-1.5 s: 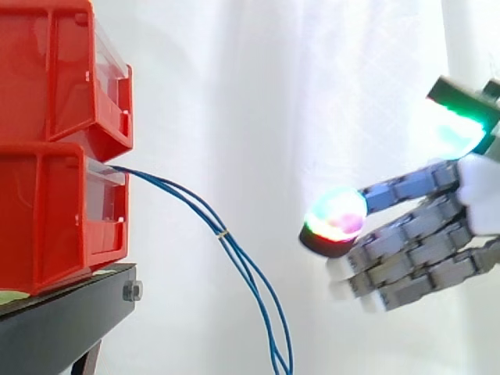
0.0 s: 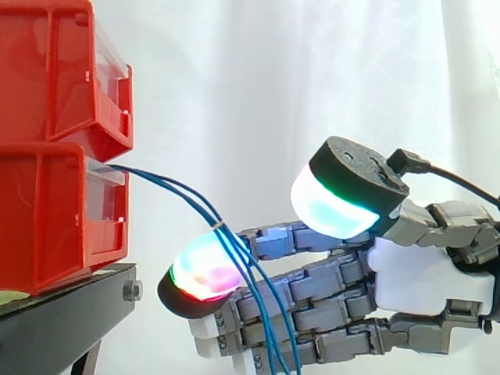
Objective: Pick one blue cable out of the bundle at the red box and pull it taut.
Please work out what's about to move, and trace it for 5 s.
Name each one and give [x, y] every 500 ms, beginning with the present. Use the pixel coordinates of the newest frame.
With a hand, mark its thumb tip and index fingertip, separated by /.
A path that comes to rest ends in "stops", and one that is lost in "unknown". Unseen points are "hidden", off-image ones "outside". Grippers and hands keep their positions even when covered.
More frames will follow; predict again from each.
blue cable: [227, 235] [269, 222] [277, 211] [274, 194] [264, 192] [268, 196] [271, 201] [275, 205] [272, 201] [269, 198] [272, 196]
blue cable: [220, 237] [261, 223] [269, 213] [283, 196] [275, 199] [276, 202] [277, 205] [277, 208] [279, 206] [280, 205] [280, 202]
blue cable: [227, 238] [267, 226] [277, 216] [284, 209] [279, 205] [279, 208] [280, 211] [280, 214] [282, 212] [283, 209] [284, 207]
five-fingered robot hand: [322, 213]/[208, 264] [305, 197]/[228, 233] [289, 186]/[227, 219] [277, 170]/[230, 198] [277, 180]/[234, 199] [276, 180]/[237, 204] [275, 180]/[239, 209] [273, 180]/[241, 214] [272, 180]/[243, 211] [271, 180]/[244, 208] [275, 177]/[244, 204]

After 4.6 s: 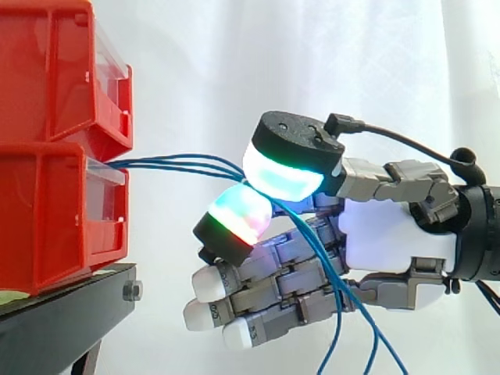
blue cable: [268, 197] [273, 195] [279, 194] [282, 196] [284, 197] [285, 197] stops
blue cable: [280, 205] [281, 200] [281, 198] [280, 202] [279, 205] [278, 209] [280, 209] [284, 207] [286, 206] [286, 206] [247, 223]
blue cable: [284, 209] [285, 206] [286, 205] [284, 206] [283, 209] [282, 211] [285, 211] [291, 208] [293, 207] [290, 209] [248, 229]
five-fingered robot hand: [271, 180]/[245, 208] [274, 174]/[244, 203] [270, 171]/[244, 200] [271, 176]/[245, 201] [274, 180]/[245, 201] [277, 184]/[245, 201] [275, 176]/[244, 201] [270, 158]/[243, 200] [267, 162]/[243, 199] [268, 168]/[245, 200] [278, 190]/[243, 200]

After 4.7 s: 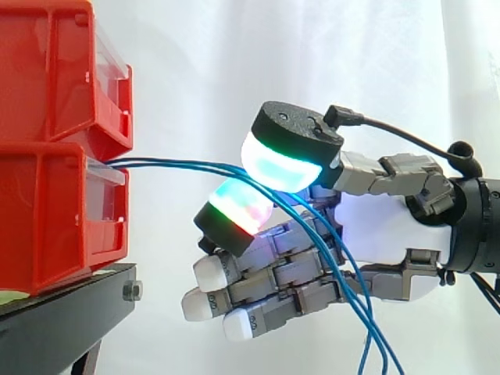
blue cable: [289, 194] [289, 197] [289, 197] [289, 197] [288, 197] [284, 200] [284, 200] [281, 201] [277, 211] [279, 240] [284, 252]
blue cable: [285, 207] [221, 234] [215, 235] [213, 235] [214, 235] [215, 236] [214, 236] [214, 236] [217, 237] stops
blue cable: [287, 210] [221, 242] [216, 243] [214, 243] [214, 243] [213, 244] [212, 245] [211, 245] [213, 245] [216, 244] [218, 244]
five-fingered robot hand: [270, 170]/[245, 201] [283, 203]/[242, 200] [274, 170]/[242, 200] [266, 163]/[242, 200] [264, 167]/[243, 200] [262, 151]/[239, 202] [260, 169]/[238, 202] [261, 172]/[238, 203] [264, 184]/[244, 216] [307, 245]/[293, 276] [328, 271]/[317, 301]

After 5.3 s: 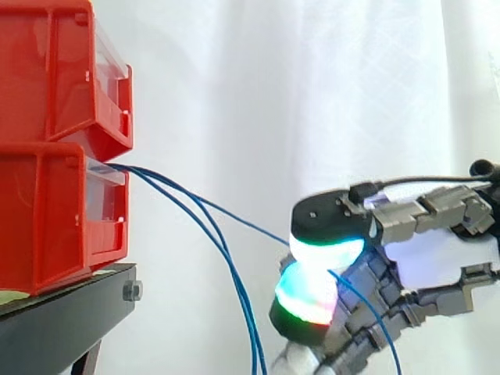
blue cable: [287, 244] [305, 166] [313, 167] [317, 168] [314, 169] [306, 180] [279, 206] [274, 209] [268, 215] [265, 217] [260, 218]
five-fingered robot hand: [322, 256]/[308, 285] [280, 142]/[262, 172] [287, 138]/[257, 171] [284, 135]/[255, 171] [274, 133]/[255, 171] [277, 147]/[255, 185] [284, 200]/[258, 221] [287, 216]/[259, 231] [289, 231]/[260, 244] [289, 238]/[261, 248] [283, 244]/[257, 248]

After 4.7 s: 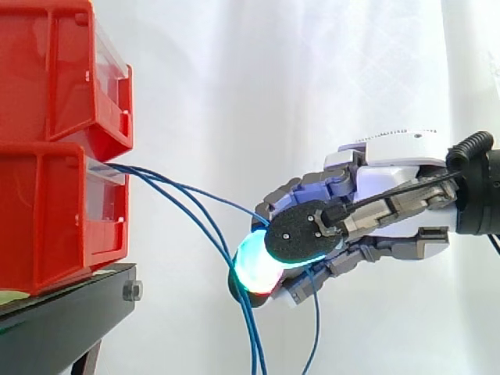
blue cable: [260, 218] [260, 218] [260, 218] [270, 215] [280, 211] [290, 205] [300, 194] [307, 186] [308, 188] stops
five-fingered robot hand: [287, 248]/[261, 255] [280, 241]/[255, 244] [281, 239]/[255, 241] [291, 232]/[263, 236] [302, 226]/[270, 232] [309, 216]/[276, 224] [313, 201]/[281, 211] [316, 184]/[286, 203] [310, 178]/[291, 205] stops

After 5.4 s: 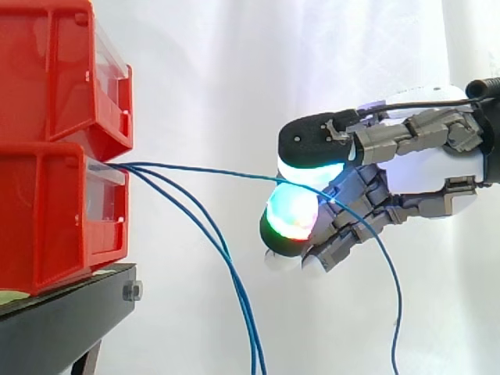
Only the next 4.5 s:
blue cable: [312, 189] [316, 189] [324, 188] [326, 188] [323, 185] [323, 183] [331, 185] [338, 174] [339, 171] [341, 169]
five-fingered robot hand: [305, 173]/[293, 205] [309, 167]/[296, 203] [317, 161]/[303, 202] [321, 167]/[306, 204] [323, 163]/[306, 202] [324, 162]/[306, 200] [323, 165]/[308, 199] [322, 151]/[308, 186] [324, 148]/[310, 182] [324, 147]/[310, 180]

